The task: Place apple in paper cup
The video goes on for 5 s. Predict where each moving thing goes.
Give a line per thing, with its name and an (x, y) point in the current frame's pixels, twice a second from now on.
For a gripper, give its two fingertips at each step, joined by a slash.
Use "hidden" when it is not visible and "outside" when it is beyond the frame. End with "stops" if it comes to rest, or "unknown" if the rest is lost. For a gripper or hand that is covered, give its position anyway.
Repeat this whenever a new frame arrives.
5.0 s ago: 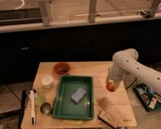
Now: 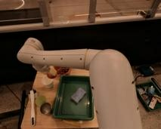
red apple: (52, 74) (50, 74) (49, 74) (48, 74) (47, 73) (46, 73) (45, 73) (44, 73) (43, 73) (42, 74) (44, 76)
robot's right gripper: (49, 75)/(48, 75) (46, 75)/(45, 75) (44, 75)/(43, 75) (44, 74)/(42, 74) (43, 74)/(41, 74) (43, 74)/(40, 74) (43, 75)/(39, 75) (42, 75)/(38, 75) (43, 75)/(37, 75) (48, 75)/(33, 75) (51, 76)/(32, 75)

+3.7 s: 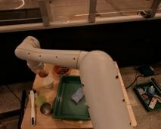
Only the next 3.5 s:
red apple: (43, 73) (43, 73) (42, 74) (45, 77) (47, 80) (47, 81) stops
robot's right gripper: (43, 75)/(37, 75) (45, 75)/(36, 75) (50, 75)/(32, 75) stops

